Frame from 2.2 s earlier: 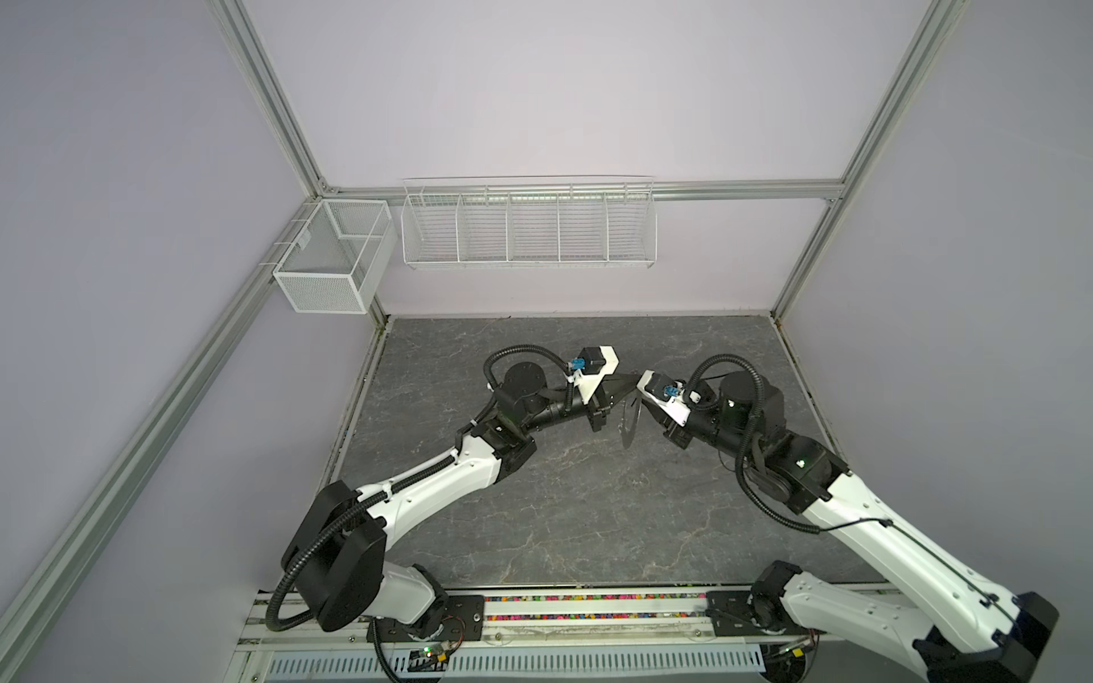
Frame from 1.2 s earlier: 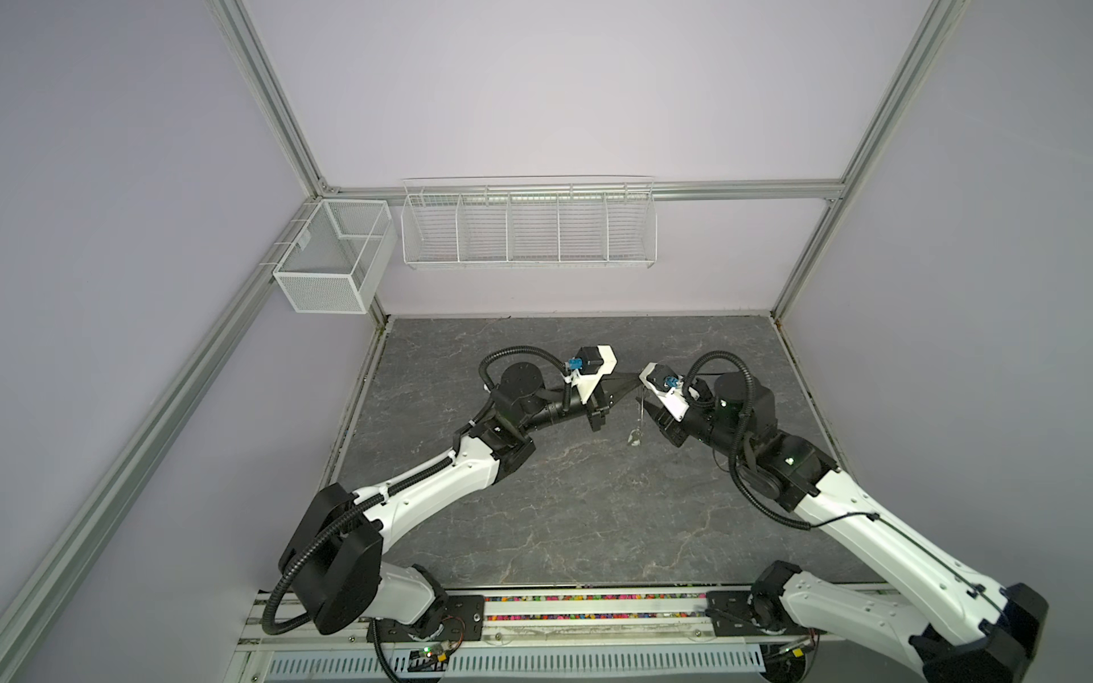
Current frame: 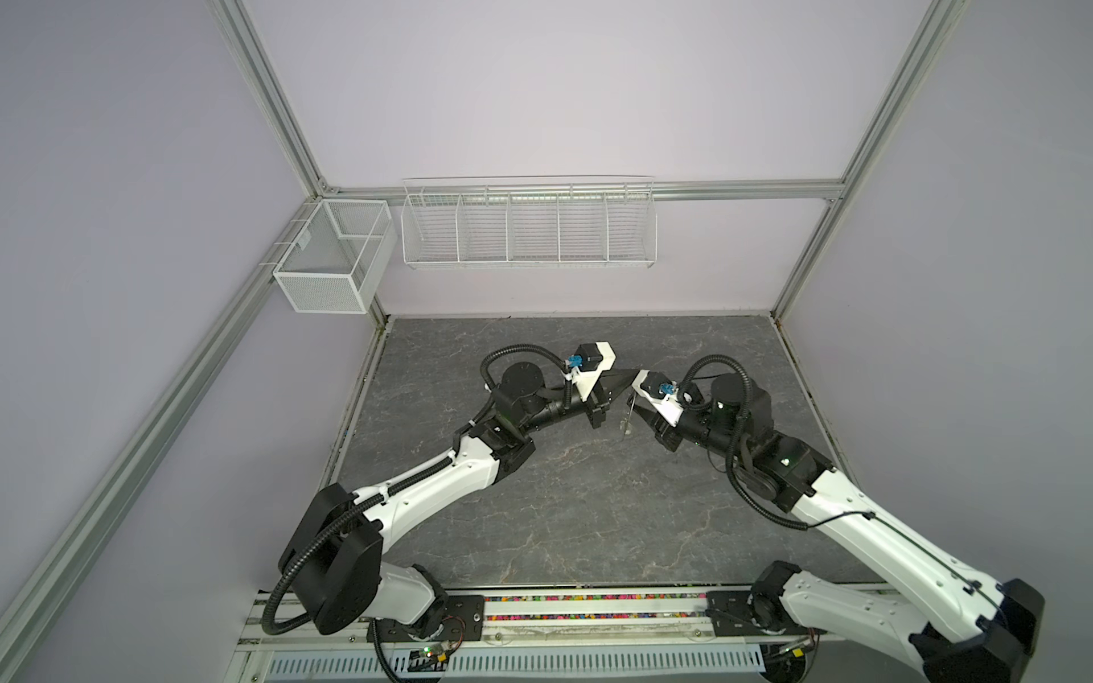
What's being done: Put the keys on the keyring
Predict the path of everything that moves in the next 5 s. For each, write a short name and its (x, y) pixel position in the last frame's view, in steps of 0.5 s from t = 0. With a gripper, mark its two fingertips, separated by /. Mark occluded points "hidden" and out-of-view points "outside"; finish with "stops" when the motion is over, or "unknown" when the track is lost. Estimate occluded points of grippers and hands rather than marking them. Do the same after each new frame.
large flat metal keyring: (632, 406) (631, 406) (630, 405) (626, 405) (622, 405) (627, 404) (628, 404) (626, 404) (634, 406) (626, 406) (603, 408)
key with pale green tag: (627, 425) (626, 426) (625, 427) (620, 426) (616, 425) (616, 422) (612, 423) (617, 422) (611, 427) (618, 439) (585, 430)
key with black tag: (634, 376) (633, 376) (632, 376) (629, 376) (627, 377) (625, 375) (623, 373) (622, 372) (623, 376) (618, 384) (615, 393)
robot's left gripper: (639, 374)/(640, 375) (638, 372)/(639, 373) (636, 371)/(637, 373) (634, 370)/(635, 370) (634, 373)/(635, 374) (631, 370)/(632, 371) (631, 371)/(632, 372) (631, 369)/(632, 370) (631, 373)/(631, 373) (622, 371)/(632, 386) (525, 357)/(552, 371)
robot's right gripper: (629, 403)/(639, 388) (626, 400)/(638, 383) (631, 394)/(638, 384) (625, 401)/(637, 385) (626, 389)/(635, 379) (633, 385)/(638, 380) (631, 388)/(639, 379) (628, 384)/(633, 378) (640, 377)/(641, 375) (641, 377)/(641, 376) (596, 385)/(597, 385)

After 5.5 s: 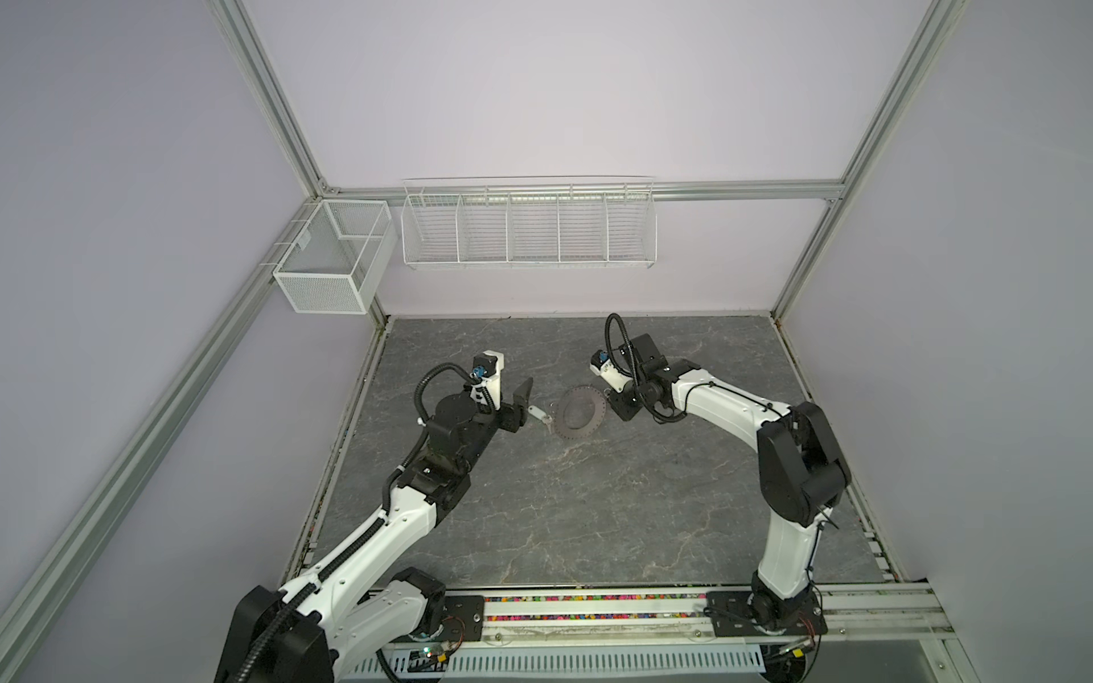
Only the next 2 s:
large flat metal keyring: (579, 410) (617, 425) stops
key with pale green tag: (540, 415) (579, 406) stops
key with black tag: (613, 403) (659, 432) stops
robot's left gripper: (499, 371)/(529, 379) (499, 379)/(531, 388) (454, 383)/(493, 385) (413, 420)/(450, 413) (412, 410)/(449, 402)
robot's right gripper: (612, 400)/(613, 400) (655, 429)/(656, 427) (685, 426)/(710, 404) (704, 425)/(738, 420) (704, 410)/(738, 407)

